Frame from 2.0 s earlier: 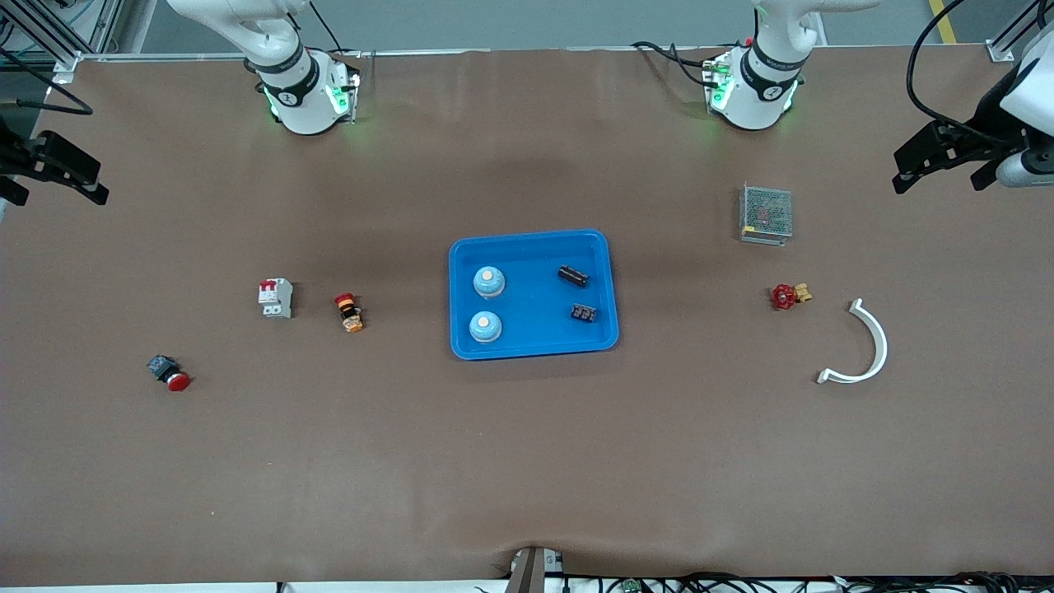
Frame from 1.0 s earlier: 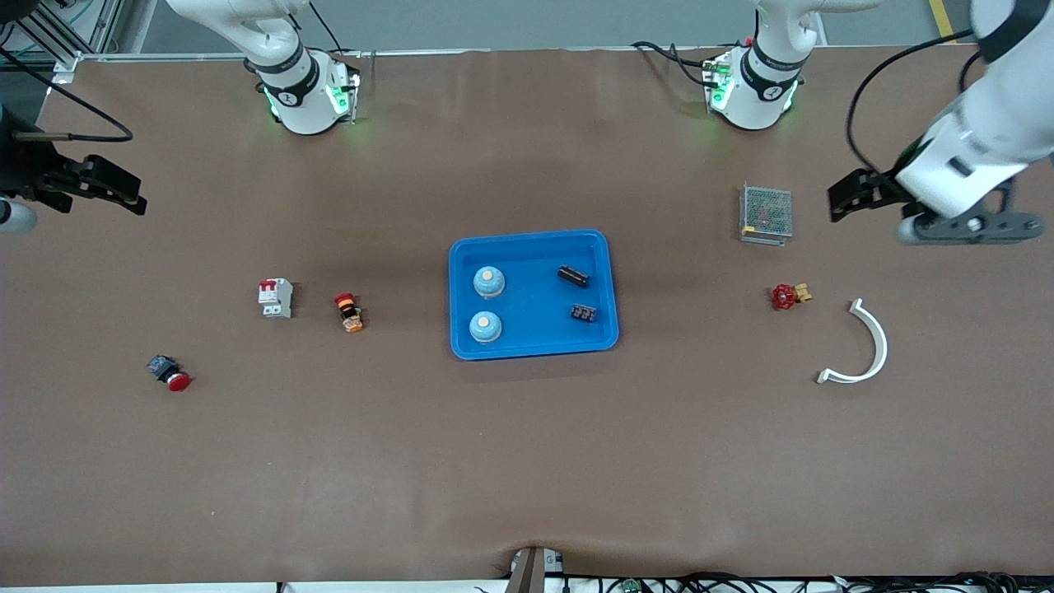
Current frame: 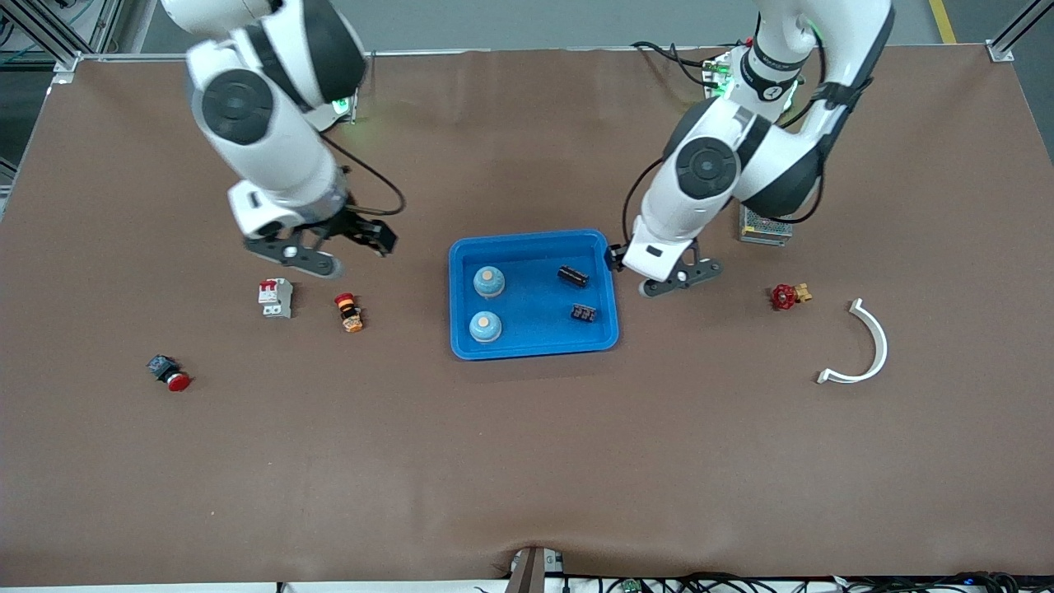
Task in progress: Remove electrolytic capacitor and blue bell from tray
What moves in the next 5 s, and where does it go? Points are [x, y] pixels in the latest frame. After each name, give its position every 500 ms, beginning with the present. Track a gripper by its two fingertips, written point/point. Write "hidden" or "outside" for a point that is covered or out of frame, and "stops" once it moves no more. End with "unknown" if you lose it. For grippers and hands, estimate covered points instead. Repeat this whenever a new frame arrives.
blue bell: [489, 282] [489, 282] [489, 282] [489, 282] [489, 282] [489, 282] [489, 282] [469, 282] [440, 282] [383, 287] [301, 305]
dark cylindrical capacitor: [573, 275] [573, 275] [573, 275] [573, 275] [572, 281] [611, 286] [657, 292] [696, 292] [731, 291] [748, 287] [751, 278]
robot's left gripper: [617, 267]/[653, 255] [584, 278]/[610, 260] [568, 286]/[589, 266] [570, 287]/[582, 274] [572, 289]/[581, 279] [592, 283]/[603, 272] [660, 286]/[672, 276] [724, 288]/[737, 278] [744, 288]/[757, 279] [752, 284]/[764, 276] [746, 290]/[766, 277]
robot's right gripper: [335, 235]/[386, 251] [395, 252]/[440, 265] [454, 252]/[495, 265] [462, 260]/[501, 272] [470, 267]/[508, 280] [472, 270]/[509, 284] [480, 275]/[505, 284] [477, 269]/[503, 279] [445, 266]/[476, 272] [368, 278]/[402, 275] [276, 304]/[310, 292]

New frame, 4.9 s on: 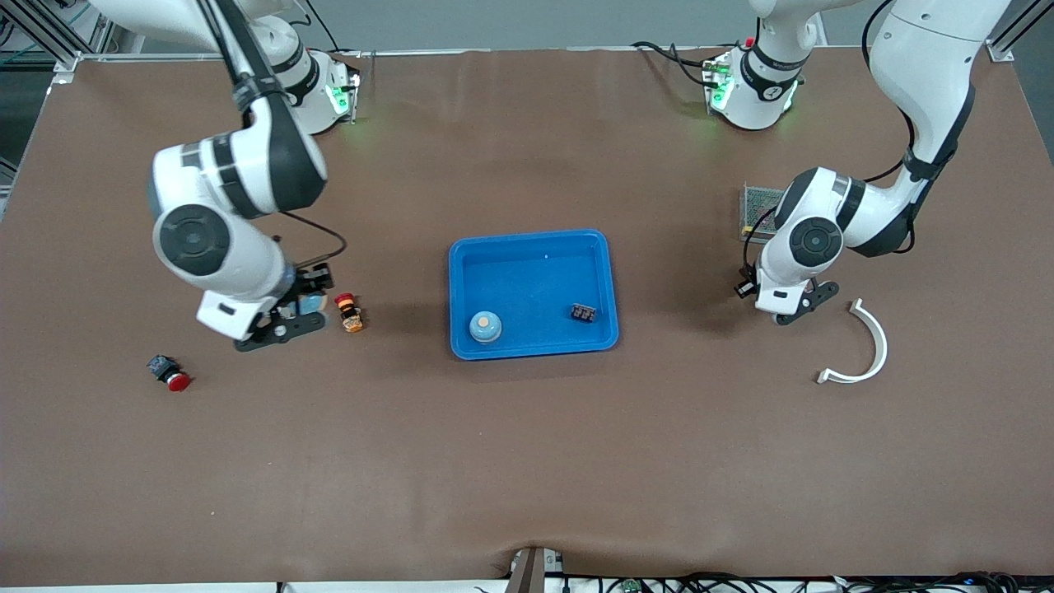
blue bell: [310, 301] [245, 326] [236, 330] [226, 333] stops
robot's left gripper: [749, 288]/[765, 277] [741, 302]/[776, 279] [720, 314]/[754, 287] [683, 327]/[711, 293] [647, 339]/[668, 301] [619, 344]/[637, 304] [608, 344]/[623, 303] [594, 343]/[608, 303] [584, 340]/[596, 300] [576, 333]/[587, 294] [574, 323]/[582, 296]
robot's right gripper: [289, 299]/[323, 289] [220, 330]/[252, 315] [181, 345]/[211, 328] [195, 347]/[224, 330] [204, 340]/[230, 324] [212, 342]/[237, 326] [212, 343]/[237, 327] [212, 344]/[237, 328] [214, 344]/[239, 329] [207, 339]/[244, 318] [234, 312]/[275, 308]

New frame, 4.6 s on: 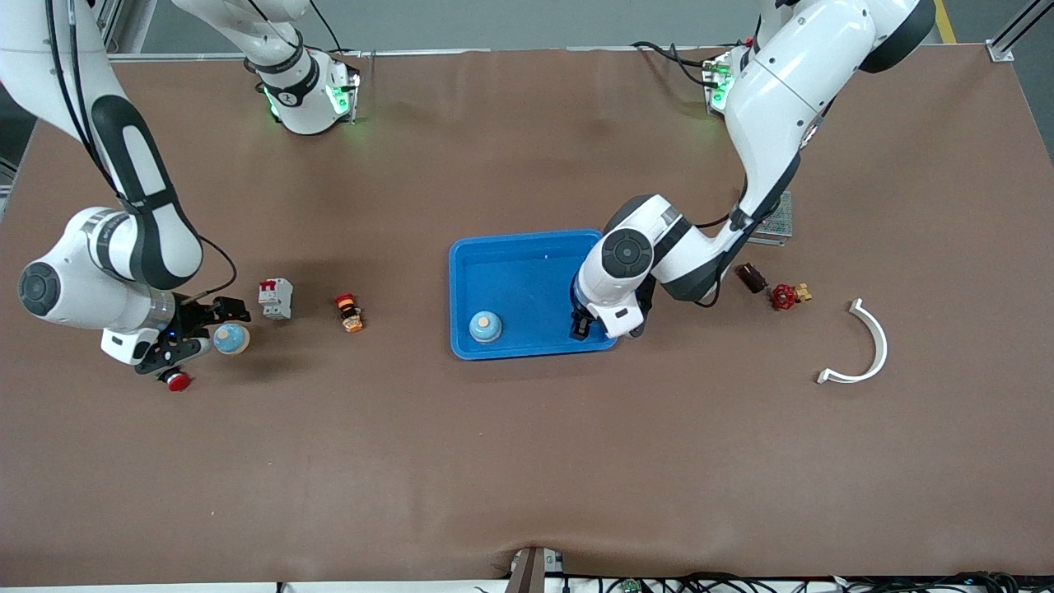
small black component: [583, 313] [585, 316] [587, 319] [617, 325] [688, 338] [743, 348] [772, 349] [792, 348] [798, 346] [804, 344] [807, 341]
robot's left gripper: [574, 329]/[584, 294] [575, 319]/[581, 300] [574, 322]/[578, 308] [602, 330]/[607, 315] [686, 336]/[694, 321] [741, 342]/[752, 329] [770, 343]/[782, 331] [793, 341]/[807, 332] [803, 341]/[817, 333] stops
robot's right gripper: [208, 333]/[246, 317] [253, 301]/[295, 301] [345, 273]/[388, 280] [427, 253]/[466, 265] [462, 267]/[498, 285] [463, 268]/[499, 288] [475, 286]/[511, 308] [463, 300]/[497, 324] [461, 304]/[495, 328] [468, 315]/[501, 340] [473, 313]/[505, 337]

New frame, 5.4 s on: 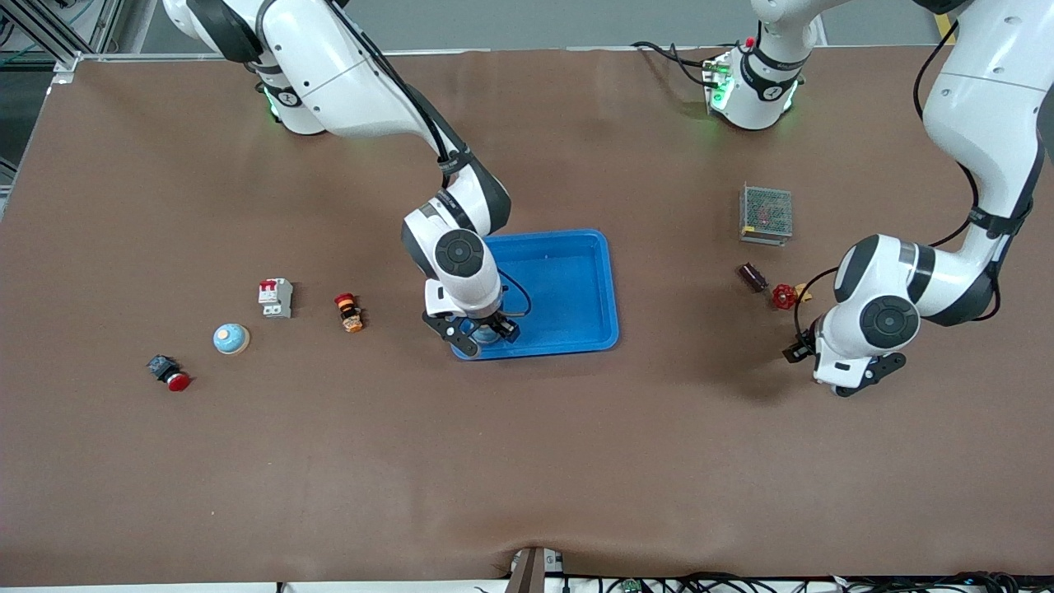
blue bell: [484, 328] [487, 329] [504, 315] [463, 324] [411, 342] [340, 374] [284, 390] [275, 371] [285, 352] [294, 347] [302, 343]
robot's left gripper: [796, 351]/[829, 331] [797, 351]/[840, 327] [805, 344]/[855, 318] [829, 325]/[889, 306] [841, 292]/[904, 276] [884, 245]/[953, 235] [908, 200]/[980, 192] [922, 187]/[995, 181] [918, 189]/[989, 184] [919, 196]/[991, 191] [914, 200]/[985, 196]
robot's right gripper: [477, 314]/[506, 336] [485, 316]/[507, 333] [497, 297]/[521, 315] [452, 316]/[482, 327] [407, 318]/[439, 330] [328, 359]/[360, 369] [265, 386]/[295, 394] [264, 358]/[292, 365] [275, 344]/[302, 351] [283, 337]/[309, 344] [291, 334]/[317, 341]

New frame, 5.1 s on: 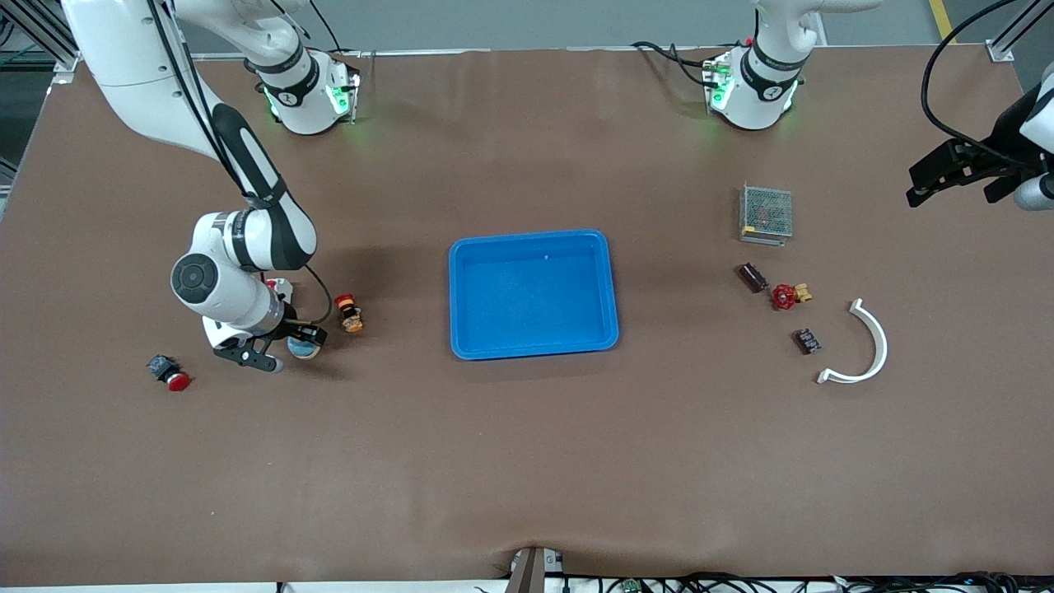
robot's left gripper: [912, 202]/[983, 198] [890, 204]/[961, 200] [889, 207]/[960, 203] [892, 207]/[963, 203] [896, 204]/[967, 199] stops
robot's right gripper: [293, 334]/[319, 341] [289, 326]/[327, 338] [241, 339]/[284, 352] [162, 360]/[209, 368] [67, 316]/[124, 324] outside/[62, 244] outside/[64, 195] [31, 196]/[98, 201] [20, 201]/[88, 207] outside/[65, 205] [4, 206]/[75, 212]

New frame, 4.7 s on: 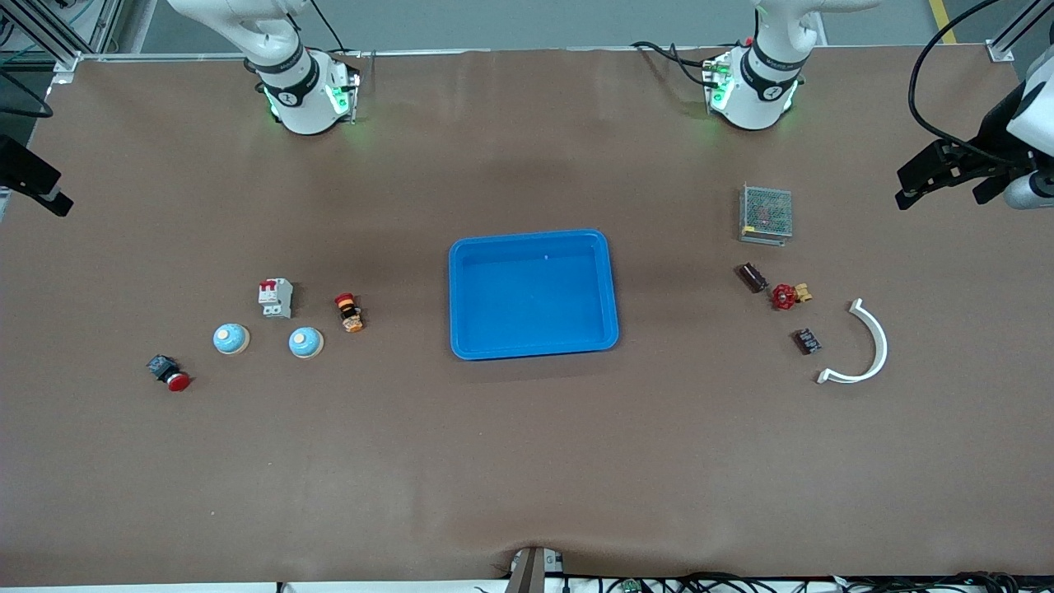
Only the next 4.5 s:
robot's right gripper: outside/[67, 210] [21, 205]/[90, 212] [33, 206]/[101, 212] [39, 207]/[107, 212] [50, 209]/[120, 207] stops

